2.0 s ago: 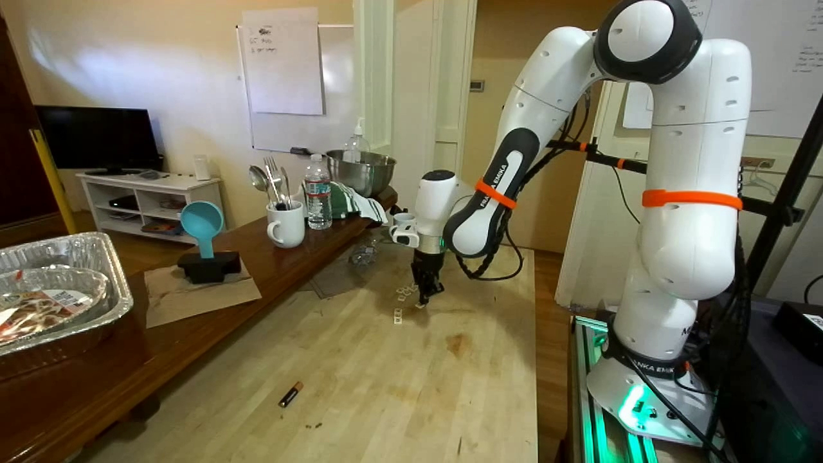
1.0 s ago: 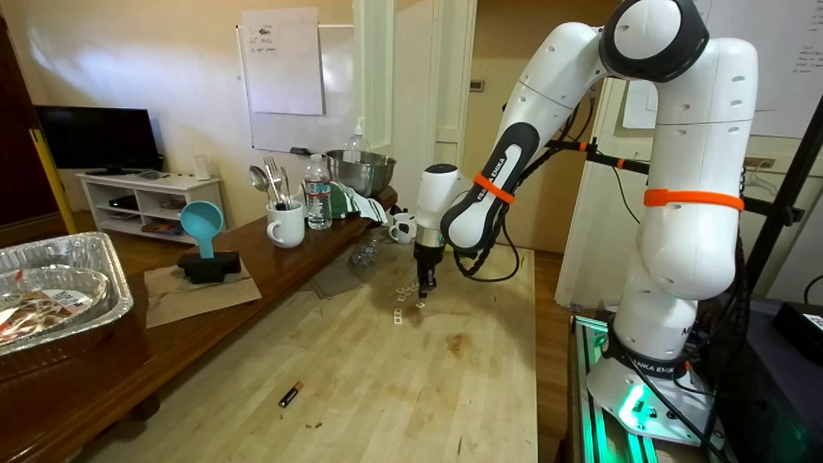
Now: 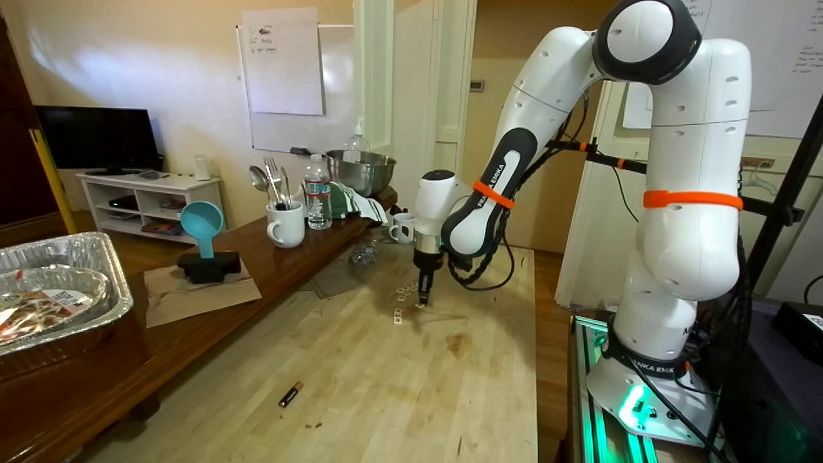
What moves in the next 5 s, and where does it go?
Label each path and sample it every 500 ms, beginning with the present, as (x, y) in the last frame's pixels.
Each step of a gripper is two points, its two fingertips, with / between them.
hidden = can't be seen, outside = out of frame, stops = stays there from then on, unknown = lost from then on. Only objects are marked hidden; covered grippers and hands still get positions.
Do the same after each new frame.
small cream letter tile: (419, 305) (416, 305) (413, 306) (410, 306) (407, 306) (403, 306) stops
gripper: (423, 302)/(423, 302) (420, 302)/(420, 302) (416, 301)/(416, 302) (413, 303)/(413, 303) (409, 302)/(409, 302) (406, 301)/(406, 301) stops

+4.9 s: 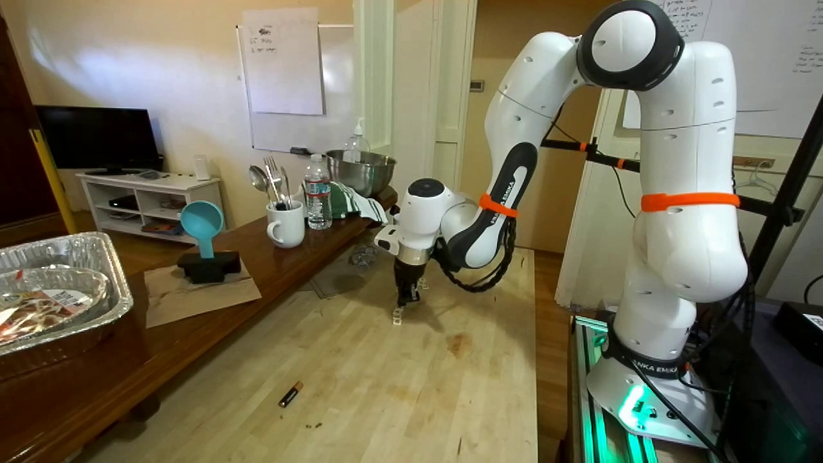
gripper: (401, 303)/(401, 304) (400, 304)/(400, 304) (400, 304)/(400, 304) (399, 304)/(399, 304) (401, 299)/(401, 300) (404, 296)/(404, 296) (405, 294)/(405, 295) (413, 286)/(413, 287) (405, 286)/(405, 286) (395, 287)/(396, 296) (391, 288)/(389, 309)

